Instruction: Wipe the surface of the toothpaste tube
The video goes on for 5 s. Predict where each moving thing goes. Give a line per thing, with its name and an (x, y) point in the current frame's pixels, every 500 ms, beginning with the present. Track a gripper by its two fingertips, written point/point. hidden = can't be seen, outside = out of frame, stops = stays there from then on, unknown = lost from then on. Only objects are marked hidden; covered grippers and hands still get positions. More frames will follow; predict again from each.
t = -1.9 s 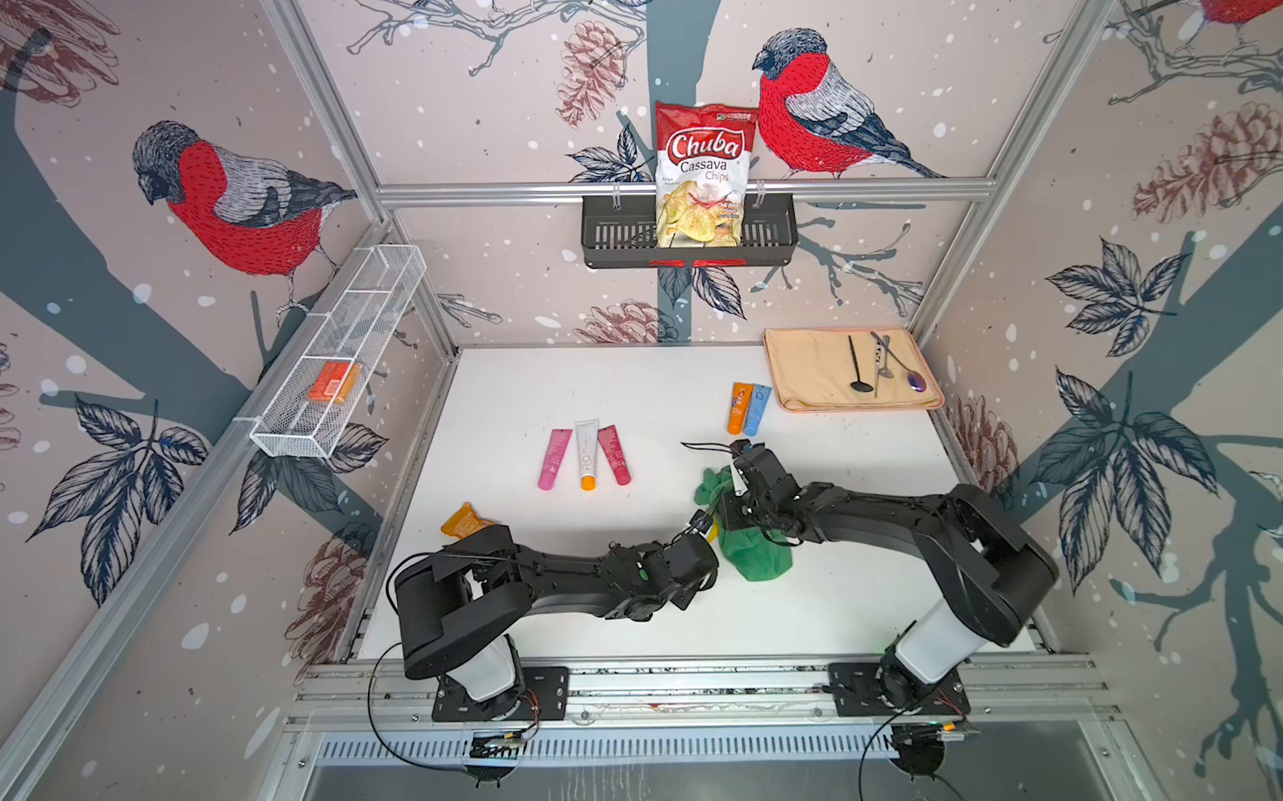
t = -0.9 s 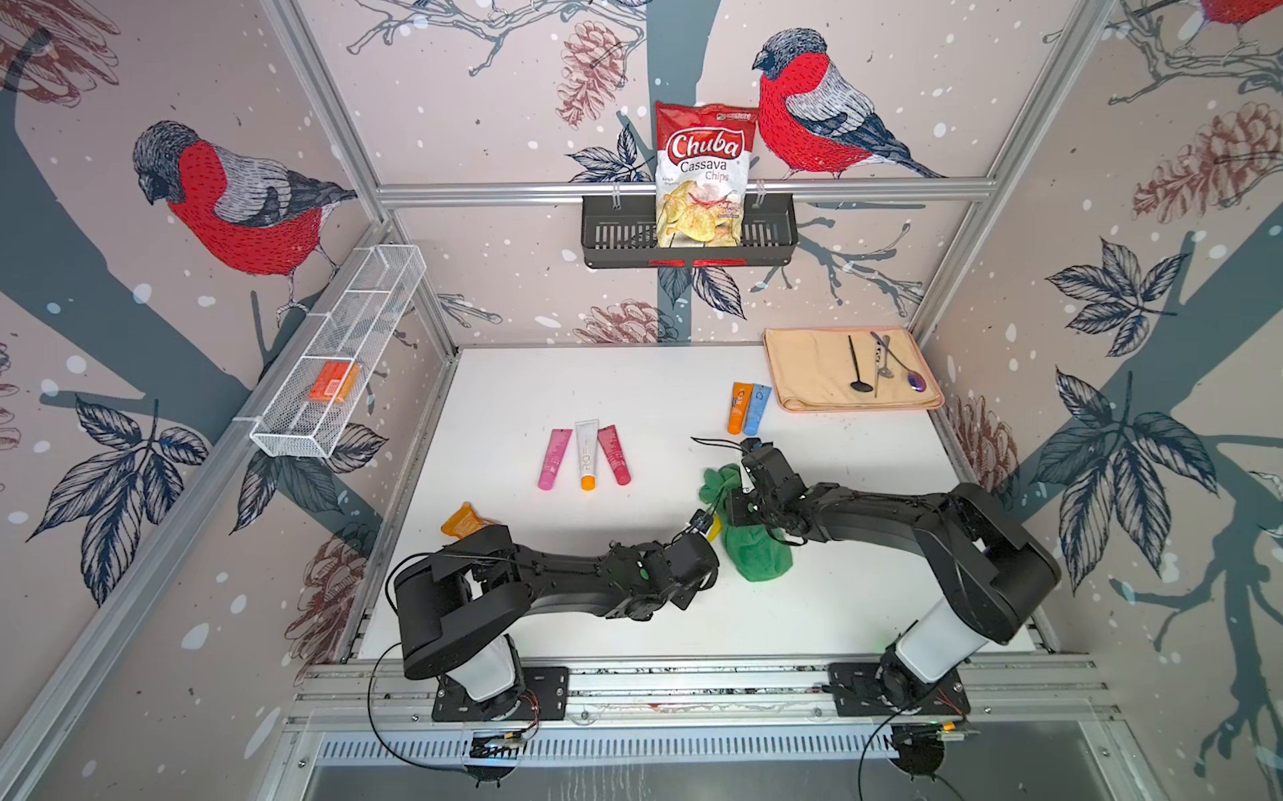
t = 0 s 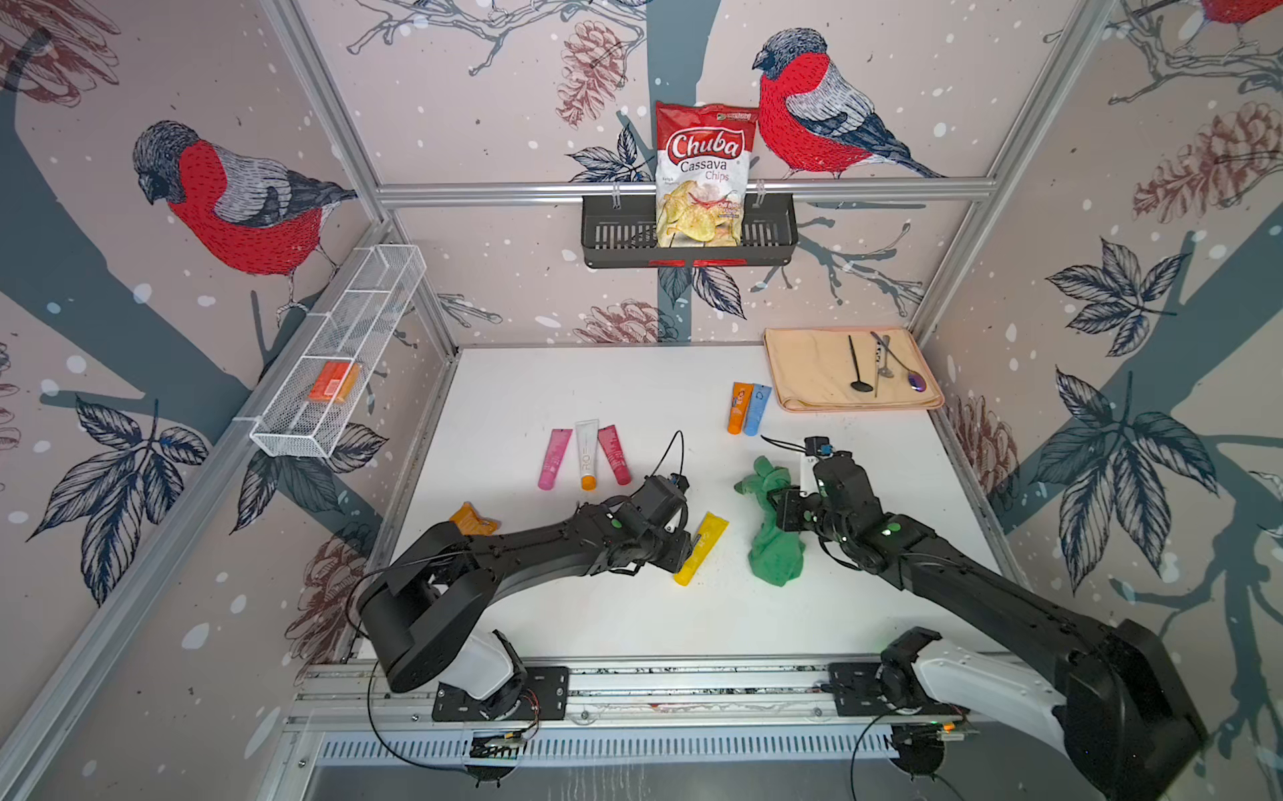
yellow tube: (700, 549) (702, 547) hidden (694, 535) (690, 533) (670, 530) (663, 525) (666, 526) (670, 532) (675, 538) (685, 545)
robot's left gripper: (673, 544)/(690, 552) (686, 559)/(698, 564) (682, 549)/(687, 551) (672, 545)/(681, 551) (689, 553)/(713, 569) (647, 515)/(671, 520) (640, 527)/(661, 532) (660, 527)/(667, 529) (661, 536)/(668, 540) (672, 550)/(690, 562) (701, 541)/(725, 551)

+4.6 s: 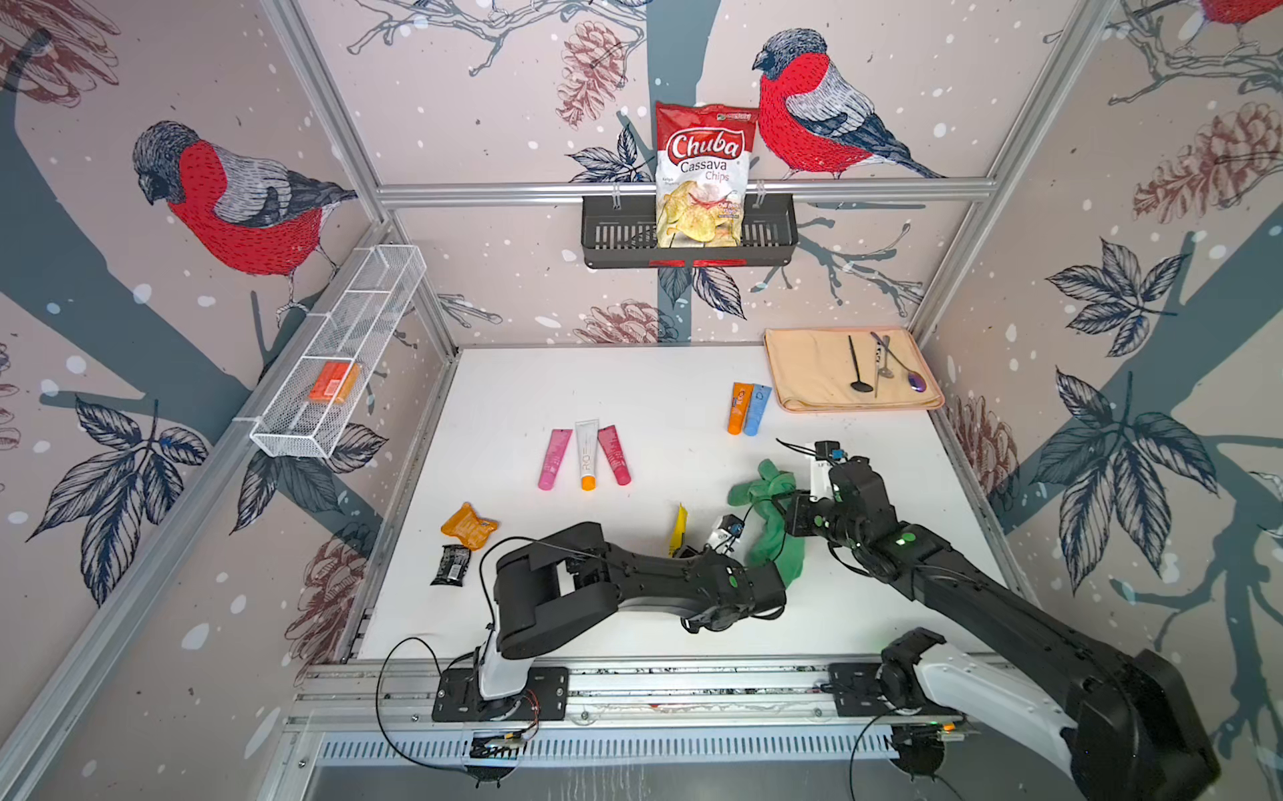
green cloth: (770, 525) (770, 525) (770, 525) (770, 525) (770, 525) (770, 525) (766, 526) (758, 530) (749, 534) stops
yellow tube: (676, 539) (687, 546) (699, 554) (707, 554) (703, 544) (694, 538) (694, 535) hidden hidden hidden hidden
robot's left gripper: (678, 555)/(699, 568) (690, 531)/(714, 539) (680, 548)/(701, 551) (695, 550)/(709, 552) (700, 540)/(709, 542) (668, 528)/(697, 544) (666, 553)/(692, 567) (674, 555)/(687, 565) (679, 547)/(690, 557) stops
robot's right gripper: (773, 498)/(777, 498) (774, 498)/(777, 498) (773, 498)/(777, 498) (773, 498)/(777, 498) (774, 497)/(777, 497) (774, 497)/(778, 497) (767, 500)/(771, 500) (759, 504)/(762, 504) (716, 522)/(719, 522) (705, 525)/(708, 524) (734, 505)/(737, 505)

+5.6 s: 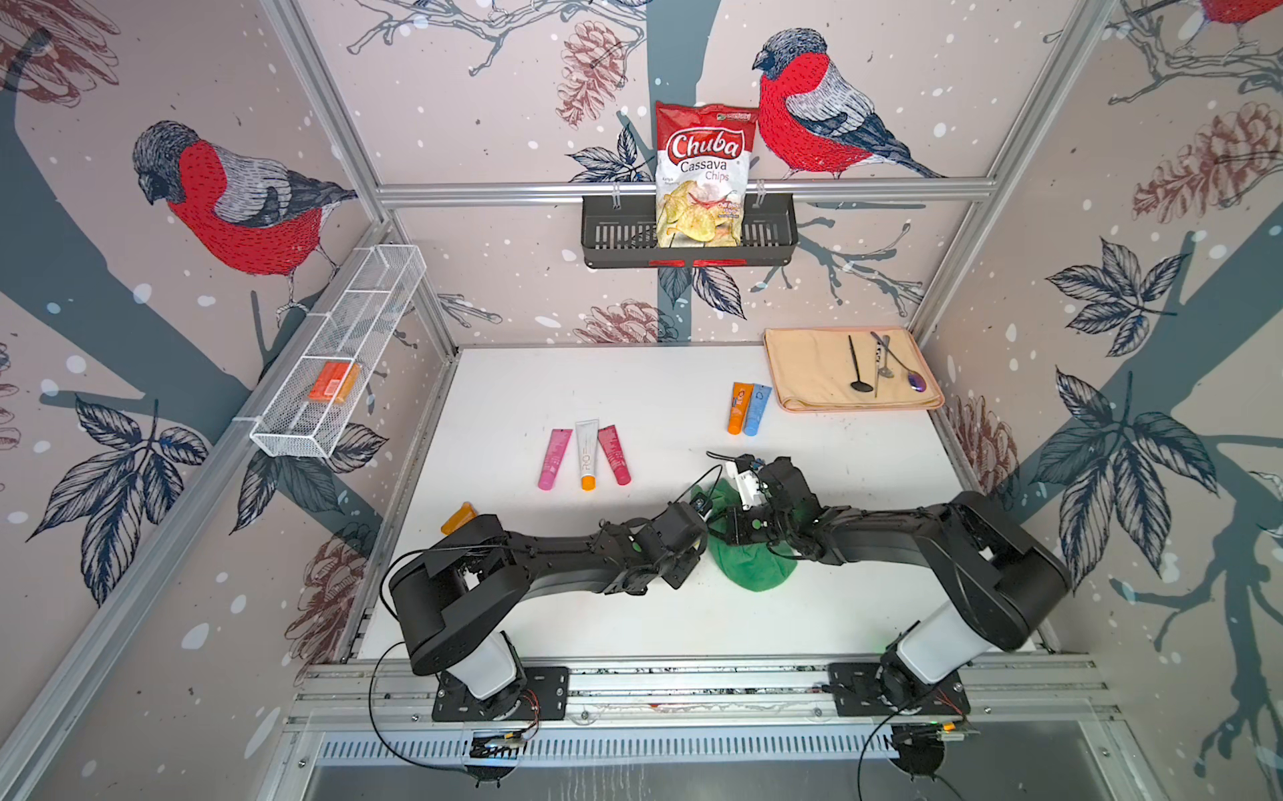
green cloth: (748, 539) (754, 531) (751, 530) (734, 537) (748, 525) (734, 537) (748, 527) (766, 521) (794, 519) stops
yellow tube: hidden hidden (702, 531) hidden (696, 535) hidden (694, 535) (688, 505) (684, 421) (662, 439) (654, 451)
robot's left gripper: (677, 543)/(687, 552) (676, 542)/(686, 551) (677, 543)/(687, 552) (675, 544)/(684, 553) (675, 543)/(685, 552) (673, 542)/(683, 550) (672, 542)/(682, 550) (665, 518)/(676, 525) (673, 442)/(685, 443) (658, 452)/(670, 451) (653, 464)/(665, 461)
robot's right gripper: (703, 527)/(706, 526) (718, 509)/(721, 509) (710, 512)/(713, 512) (692, 524)/(695, 524) (729, 501)/(732, 501) (696, 529)/(699, 529) (733, 507)/(736, 507) (767, 494)/(771, 494) (813, 498)/(817, 499) (800, 497)/(803, 498) (802, 498)/(805, 499)

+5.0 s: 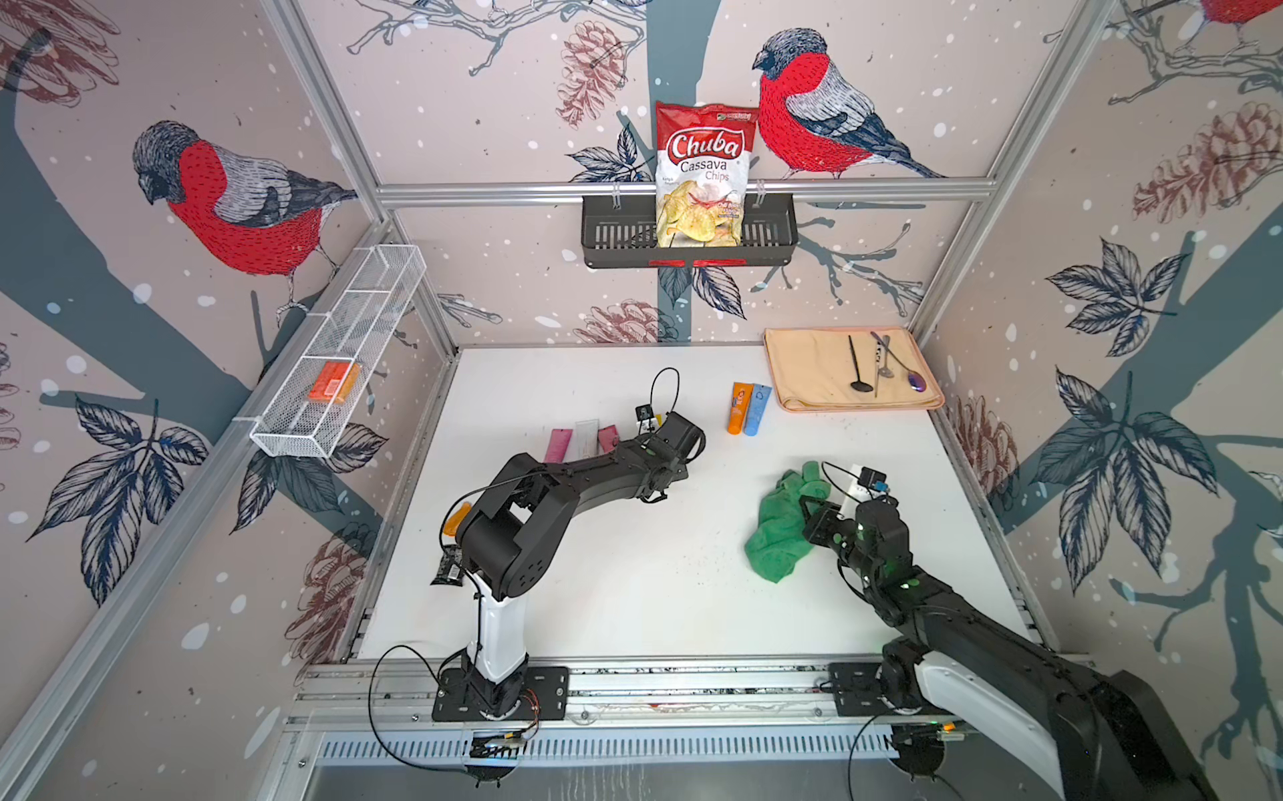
green cloth: (786, 523) (786, 523) (786, 523) (786, 523) (786, 523) (786, 523) (785, 520) (784, 515) (770, 519) (746, 529) (749, 528)
orange tube: (740, 407) (740, 407) (740, 407) (740, 407) (740, 407) (741, 407) (737, 446) (724, 509) hidden hidden hidden
robot's left gripper: (653, 464)/(665, 461) (637, 475)/(648, 471) (631, 469)/(666, 463) (703, 394)/(739, 395) (713, 402)/(740, 405) (721, 414)/(743, 418) (720, 422)/(731, 424) (700, 507)/(711, 514) (693, 548)/(703, 557) stops
robot's right gripper: (802, 498)/(805, 499) (802, 498)/(805, 499) (802, 498)/(805, 499) (802, 497)/(805, 498) (800, 497)/(803, 498) (800, 497)/(803, 498) (799, 497)/(802, 498) (798, 488)/(800, 489) (753, 499)/(756, 499) (708, 523)/(710, 523) (724, 511)/(727, 511)

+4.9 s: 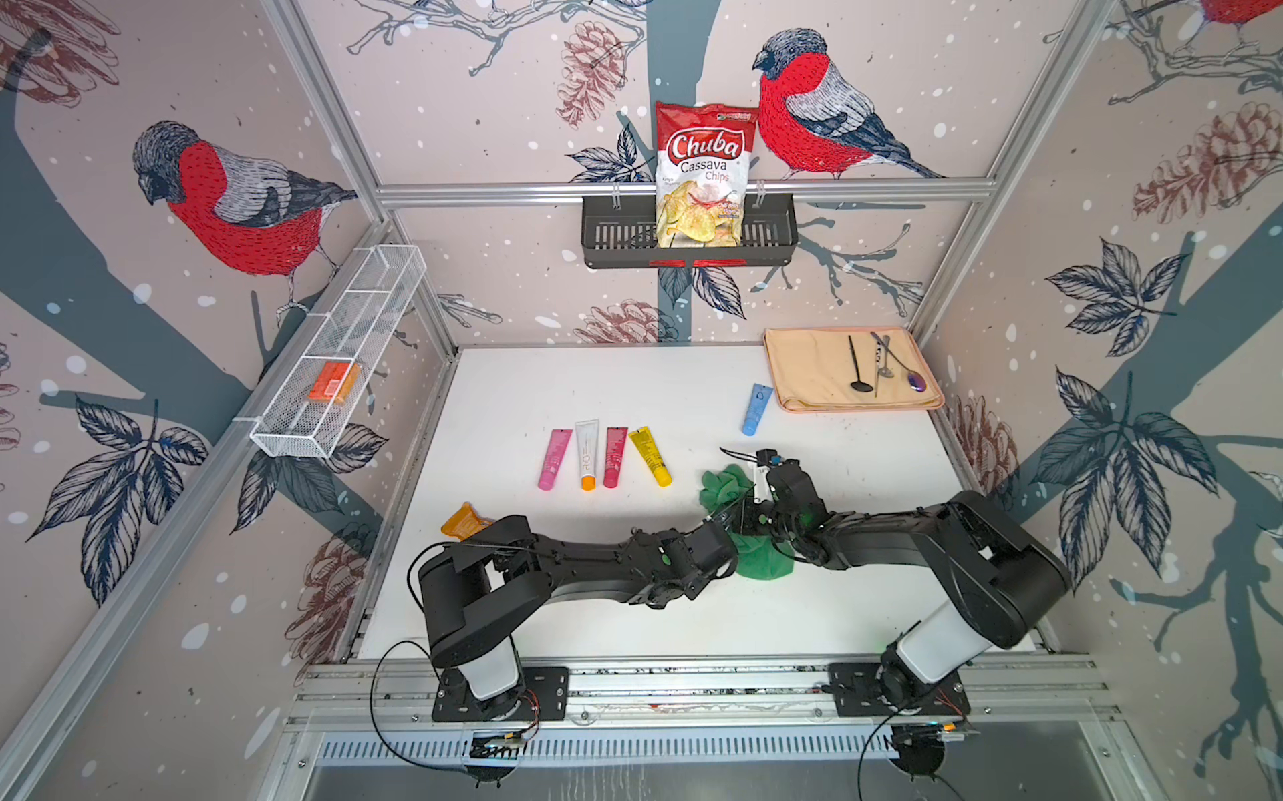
green cloth: (750, 527) (748, 533) (748, 531) (762, 541) (752, 549) (756, 541) (750, 544) (756, 537) (767, 531) (786, 527) (776, 535)
robot's left gripper: (687, 548)/(697, 557) (687, 551)/(697, 561) (685, 549)/(694, 558) (683, 548)/(693, 558) (684, 549)/(693, 559) (683, 548)/(693, 558) (684, 550)/(693, 560) (678, 550)/(688, 560) (684, 546)/(700, 563) (674, 506)/(703, 520) (679, 541)/(703, 551)
robot's right gripper: (724, 511)/(727, 511) (716, 525)/(719, 525) (720, 515)/(724, 515) (738, 525)/(742, 525) (713, 539)/(716, 539) (728, 518)/(731, 518) (708, 523)/(711, 523) (719, 516)/(723, 516) (767, 495)/(771, 496) (796, 499)/(800, 499) (785, 511)/(788, 511)

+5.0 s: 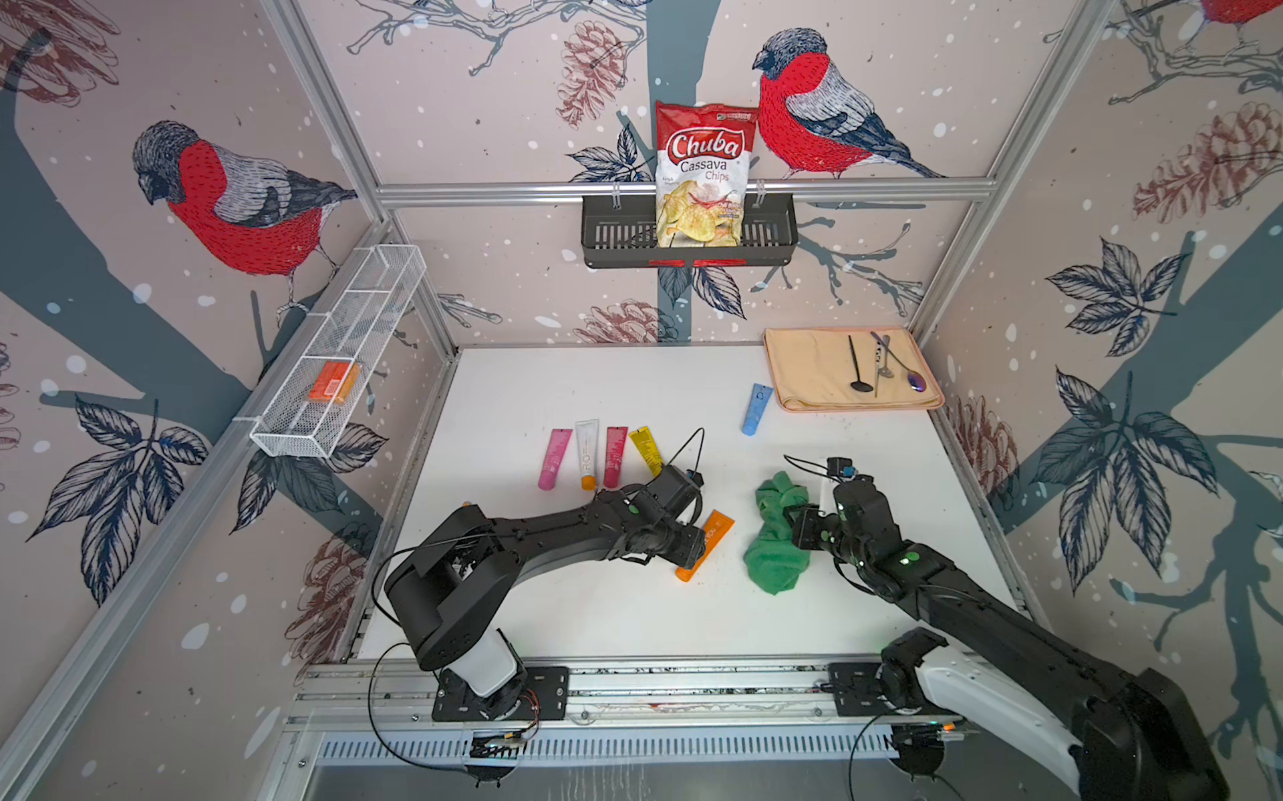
orange tube: (704, 545) (710, 545) (699, 533) (672, 504) (679, 512) (691, 528) (690, 533) (691, 531) (695, 526) (696, 522) (708, 521)
robot's left gripper: (679, 541)/(703, 551) (678, 555)/(697, 564) (688, 552)/(695, 556) (656, 516)/(660, 518) (669, 528)/(682, 536) (709, 543)/(733, 558) (656, 513)/(682, 518) (664, 543)/(683, 545) (669, 523)/(689, 524) (673, 513)/(706, 515) (713, 507)/(741, 515)

